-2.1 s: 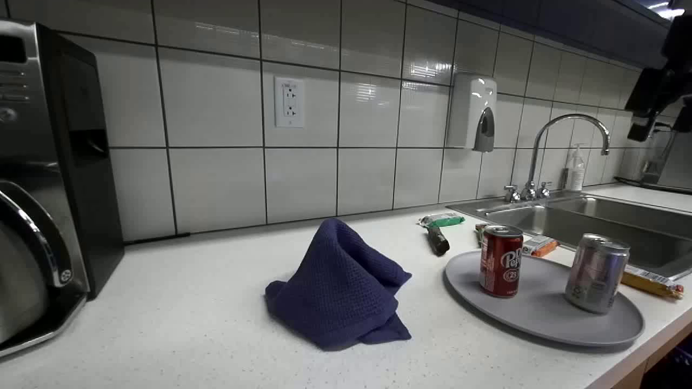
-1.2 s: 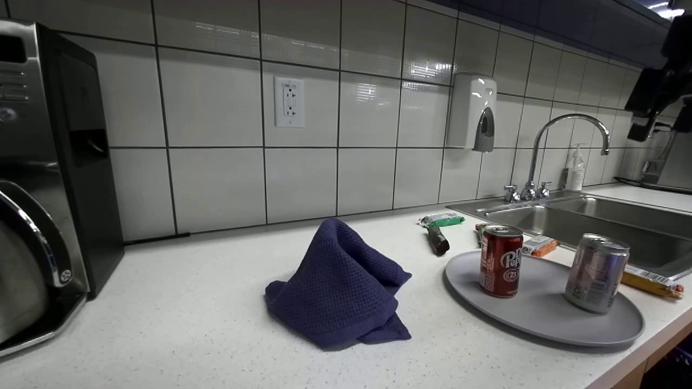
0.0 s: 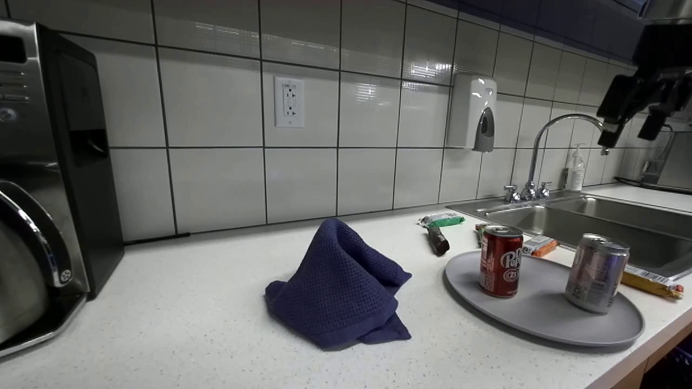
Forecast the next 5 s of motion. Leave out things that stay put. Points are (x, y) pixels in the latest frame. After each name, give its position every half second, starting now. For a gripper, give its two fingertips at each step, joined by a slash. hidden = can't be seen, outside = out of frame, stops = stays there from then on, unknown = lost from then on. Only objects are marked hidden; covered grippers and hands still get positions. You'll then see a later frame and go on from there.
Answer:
gripper: (643, 139)/(606, 146) (594, 159)/(563, 162) (570, 167)/(544, 171) (543, 184)/(521, 190) (527, 208)/(507, 218) (515, 224)/(497, 237) (515, 244)/(500, 261) (520, 248)/(506, 267) (519, 249)/(505, 268) (515, 250)/(501, 269) (507, 250)/(493, 269)

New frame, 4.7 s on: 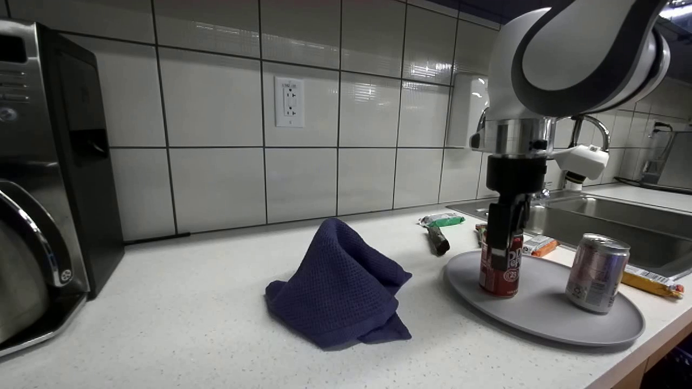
red Dr Pepper can: (501, 260) (501, 260) (501, 260) (500, 257) (495, 241) (481, 231) (471, 240) (472, 262) (467, 280) (465, 298) (464, 317)
gripper: (513, 250)/(499, 269) (506, 250)/(491, 269) (500, 255)/(490, 268) (500, 254)/(490, 267) (496, 234)/(485, 246) (481, 224)/(470, 235) (467, 233)/(456, 246) (469, 254)/(460, 272) (462, 271)/(453, 295) (460, 289)/(449, 319) (460, 302)/(448, 333)

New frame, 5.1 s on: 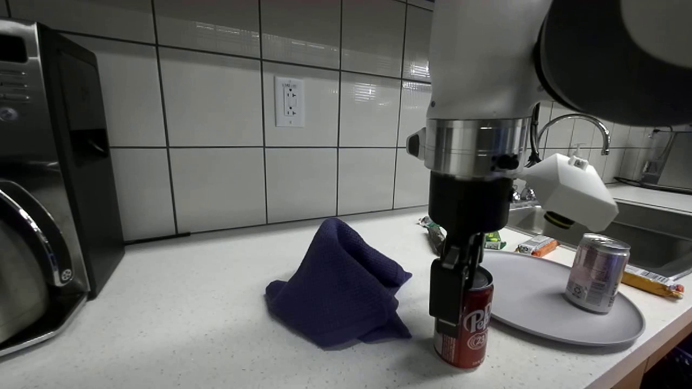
gripper: (460, 302)/(448, 333) (462, 288)/(443, 331) (460, 257)/(439, 291) (453, 206)/(428, 225) (472, 171)/(446, 180) (521, 160)/(494, 167) (528, 160)/(502, 166) (539, 160)/(511, 166) (564, 166)/(530, 170) (592, 187)/(554, 193) (618, 206)/(578, 215)

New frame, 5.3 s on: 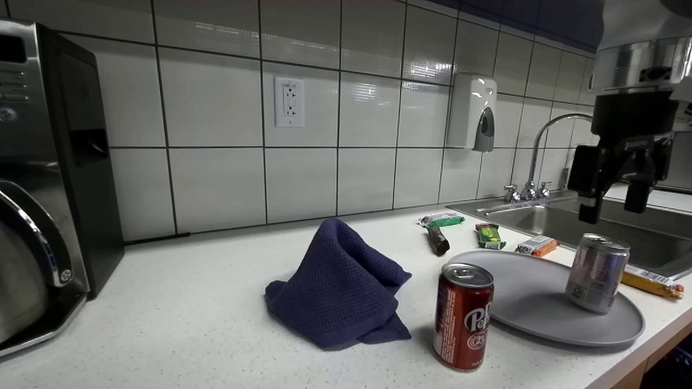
silver soda can: (597, 273) (597, 273) (597, 273) (597, 273) (597, 273) (597, 273) (597, 273) (597, 269) (584, 259) (551, 238) (513, 232)
gripper: (630, 212)/(588, 222) (634, 227)/(590, 238) (634, 228)/(590, 239) (636, 239)/(592, 251) (631, 254)/(587, 267) (625, 261)/(582, 274) (620, 269)/(586, 280) (618, 270)/(588, 279) (603, 258)/(574, 266) (569, 236)/(540, 243) (531, 223)/(504, 230)

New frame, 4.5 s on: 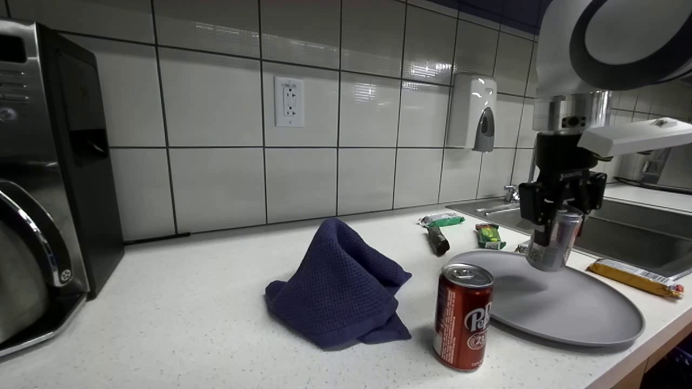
silver soda can: (554, 239) (516, 232) (480, 227) (452, 229) (427, 230) (422, 230) (419, 240) stops
gripper: (571, 237)/(543, 244) (534, 224)/(507, 231) (495, 225)/(468, 232) (463, 233)/(436, 240) (442, 230)/(415, 236) (438, 230)/(411, 236) (436, 239)/(408, 246) (441, 228)/(402, 239) (443, 211)/(403, 218) (447, 198)/(407, 202) (447, 198)/(407, 203)

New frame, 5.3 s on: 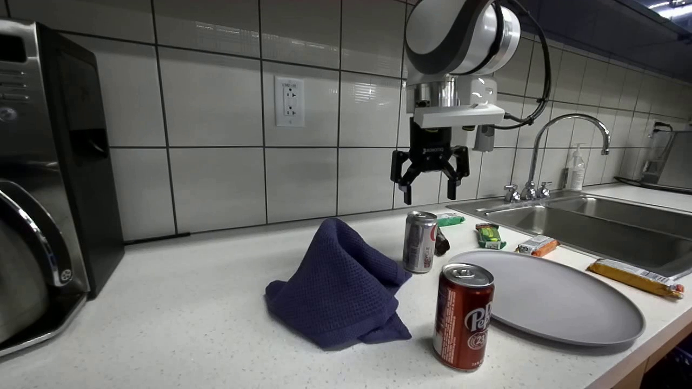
gripper: (449, 200)/(409, 204) (454, 208)/(415, 211) (452, 218)/(414, 220) (451, 219)/(414, 221) (451, 219)/(414, 221) (452, 222)/(415, 224) (454, 227)/(417, 229) (455, 231)/(418, 234) (458, 234)/(420, 237) (458, 234)/(420, 237) (459, 242)/(422, 245)

